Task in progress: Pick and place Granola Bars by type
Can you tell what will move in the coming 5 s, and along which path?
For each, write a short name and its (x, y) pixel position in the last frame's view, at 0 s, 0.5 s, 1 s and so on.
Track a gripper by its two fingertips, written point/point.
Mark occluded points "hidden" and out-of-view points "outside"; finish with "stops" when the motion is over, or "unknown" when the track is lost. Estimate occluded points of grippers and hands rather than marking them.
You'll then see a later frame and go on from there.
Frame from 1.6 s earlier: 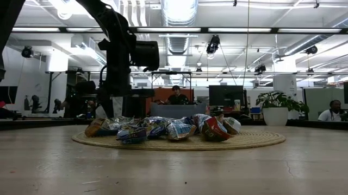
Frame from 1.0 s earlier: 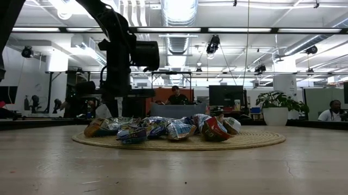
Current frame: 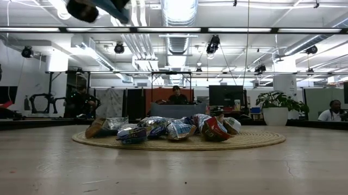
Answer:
robot's left gripper: (114, 15)/(116, 12) outside outside outside outside outside outside outside outside (29, 23)/(1, 12) (71, 10)/(68, 8)

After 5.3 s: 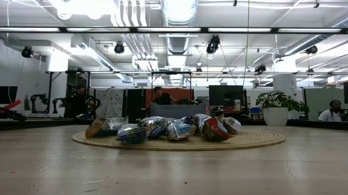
robot's right gripper: outside outside outside outside outside outside outside outside/(205, 10) (184, 32)/(204, 44) (192, 73)/(218, 78) (191, 103)/(218, 105)

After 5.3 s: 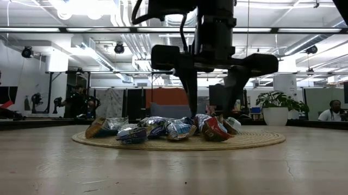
red and silver granola bar: (212, 128) (213, 126) (213, 124) (214, 122) (171, 56) hidden hidden hidden hidden hidden hidden
robot's right gripper: (197, 116)/(224, 118) (192, 132)/(220, 135) (201, 134)/(214, 135) (203, 129)/(208, 130) (162, 67)/(166, 69) outside outside outside outside outside outside

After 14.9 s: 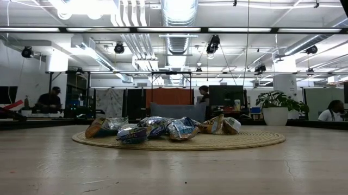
robot's left gripper: outside outside outside outside outside outside outside outside (147, 4)/(147, 4) (146, 4)/(146, 4) (141, 7)/outside

